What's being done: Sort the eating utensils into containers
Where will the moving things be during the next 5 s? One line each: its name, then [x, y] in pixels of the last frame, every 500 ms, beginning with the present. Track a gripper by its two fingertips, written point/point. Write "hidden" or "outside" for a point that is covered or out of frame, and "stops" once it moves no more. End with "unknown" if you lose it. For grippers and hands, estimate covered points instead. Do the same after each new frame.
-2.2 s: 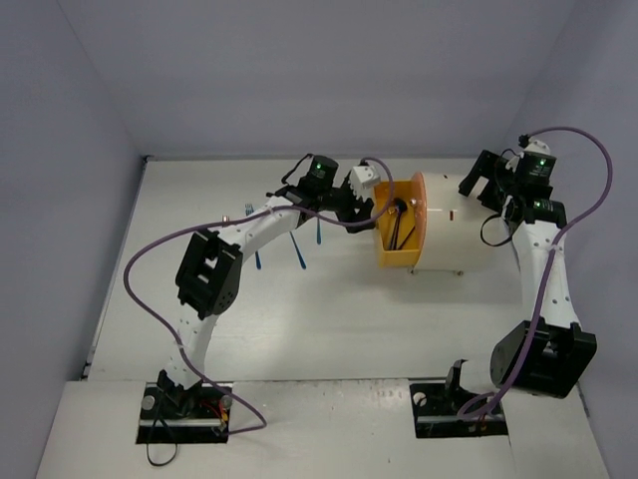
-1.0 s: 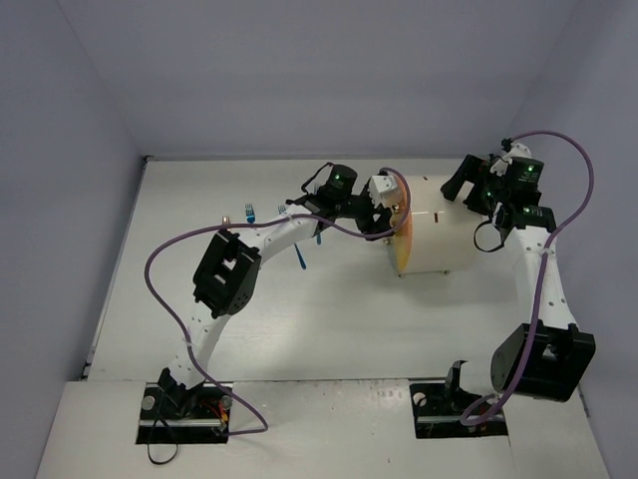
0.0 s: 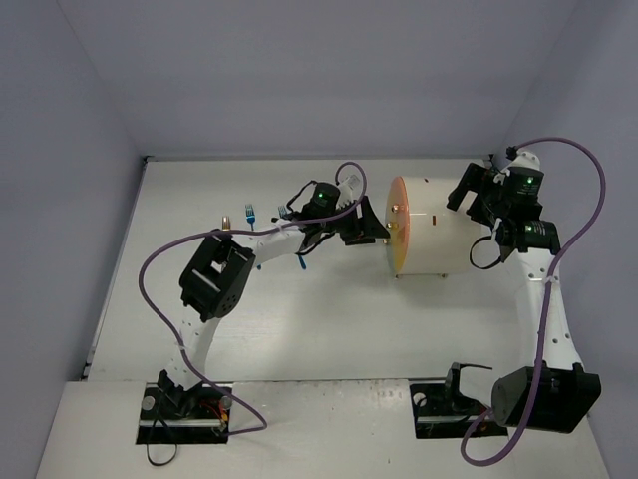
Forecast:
grey-green drawer: [390, 247] [390, 247] [390, 247] [391, 247] [392, 247] [392, 247] [392, 247] [393, 247] [390, 240] [384, 237] [378, 237]
robot's left gripper: [375, 240]/[388, 235] [374, 249]/[383, 243] [381, 237]/[389, 231] [382, 240]/[389, 234] [386, 237]/[390, 233] [385, 245]/[390, 239] [387, 242]/[391, 236] [389, 241]/[391, 237] [382, 242]/[384, 238] [366, 240]/[368, 237] [355, 240]/[357, 237]

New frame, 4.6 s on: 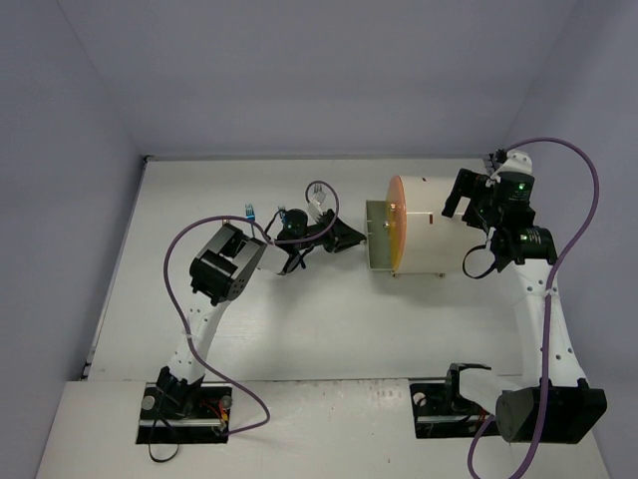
grey-green drawer: [382, 237] [377, 237] [372, 237] [369, 238] stops
copper fork: [224, 249] [224, 249] [224, 249] [224, 249] [224, 249] [224, 249] [224, 249] [224, 249] [224, 249] [224, 249] [281, 223]
robot's left gripper: [362, 240]/[364, 236] [354, 241]/[356, 238] [347, 242]/[350, 239] [344, 245]/[346, 241] [340, 243]/[343, 240] [330, 247]/[338, 239] [299, 233]/[314, 226] [221, 239]/[239, 236] [215, 248]/[228, 247] [223, 245]/[225, 245] [254, 214]/[257, 214]

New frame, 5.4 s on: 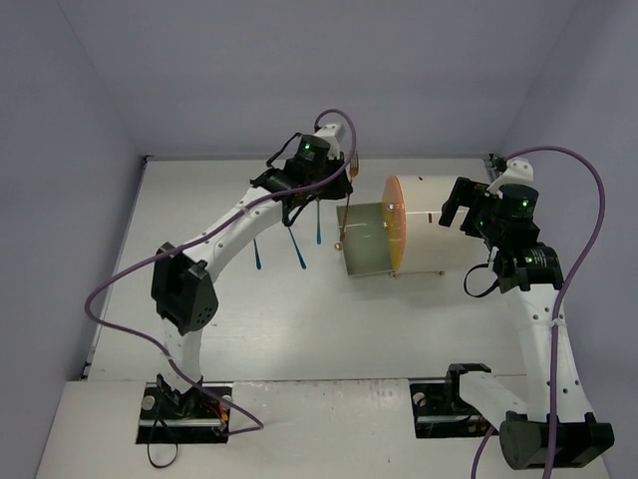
copper fork: [349, 194] [364, 224] [367, 240] stops
blue fork: [253, 236] [253, 236] [253, 236] [253, 236] [253, 236] [266, 226] [316, 199] [361, 210] [365, 230] [367, 237] [367, 237]
robot's left gripper: [347, 189]/[349, 189] [365, 222]/[369, 223] [338, 215]/[356, 219] [266, 230]/[283, 229] [246, 237]/[259, 235] [253, 231]/[256, 231] [323, 187]/[325, 187] [362, 208]/[365, 208] [354, 224]/[366, 227] [311, 209]/[328, 210] [283, 234]/[297, 231]

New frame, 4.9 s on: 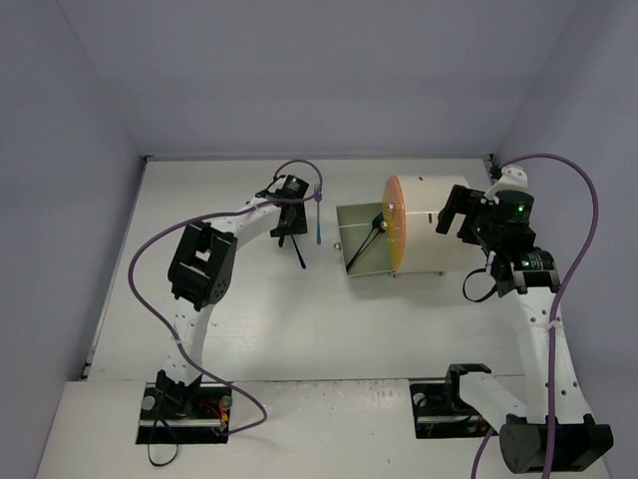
blue fork: [292, 237] [292, 237] [300, 214] [351, 202] [364, 220] [365, 238] [367, 242] stops
robot's left gripper: [282, 235]/[297, 233] [286, 232]/[292, 231] [294, 214]/[296, 214] [359, 189]/[362, 189] [365, 220]/[368, 220] [365, 231]/[367, 232] [353, 234]/[365, 239] [301, 197]/[319, 198] [306, 212]/[322, 213] [308, 212]/[321, 213] [305, 216]/[308, 216]

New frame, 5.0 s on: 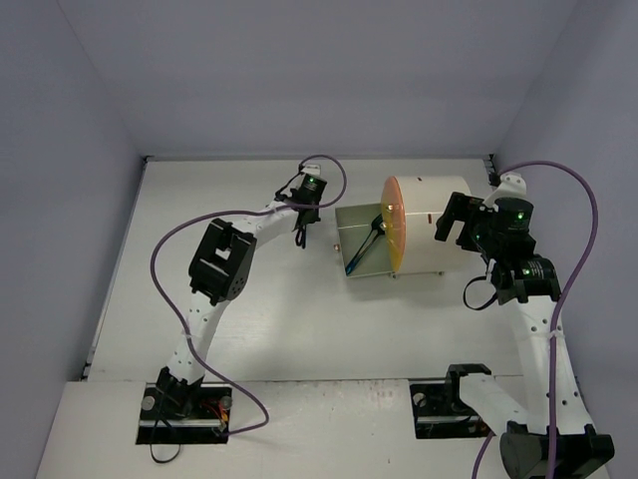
grey-green drawer: [364, 239] [364, 239] [364, 239] [364, 239] [364, 239] [364, 239] [363, 239] [367, 237] [380, 240] [383, 244] [384, 244]
iridescent purple fork: [308, 217] [310, 194] [356, 209] [364, 234] [367, 242] [368, 242] [367, 242] [373, 242] hidden hidden hidden
robot's left gripper: [305, 216]/[308, 216] [312, 193]/[314, 193] [360, 208]/[362, 208] [364, 232]/[366, 233] [355, 228]/[372, 233] [313, 216]/[332, 224] [324, 237]/[335, 251] [334, 230]/[342, 246] [371, 231]/[377, 249] [376, 222]/[383, 239] [322, 193]/[337, 210]
robot's right gripper: [439, 221]/[479, 229] [438, 222]/[478, 230] [437, 222]/[478, 230] [438, 223]/[478, 231] [439, 213]/[480, 221] [446, 189]/[483, 200] [438, 193]/[472, 202] [434, 193]/[469, 202] [432, 193]/[467, 200] [434, 191]/[469, 200] [459, 176]/[503, 186]

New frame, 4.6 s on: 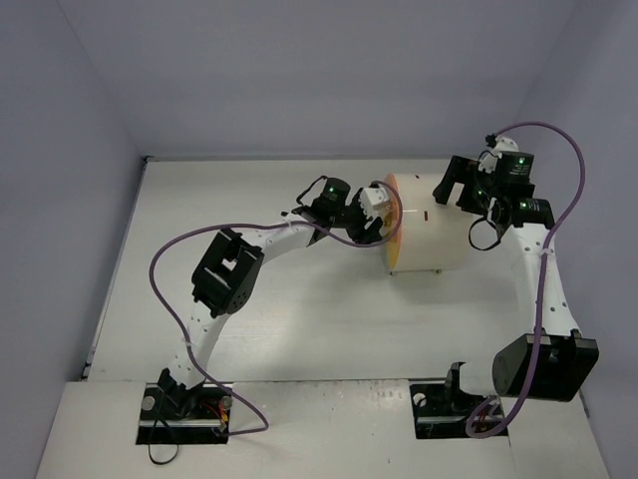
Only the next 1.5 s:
robot's left gripper: [374, 222]/[382, 239] [288, 174]/[311, 191] [120, 223]/[174, 218] [91, 264]/[147, 254]
robot's right gripper: [434, 192]/[470, 200] [472, 173]/[519, 184] [505, 208]/[560, 223] [506, 228]/[559, 245]

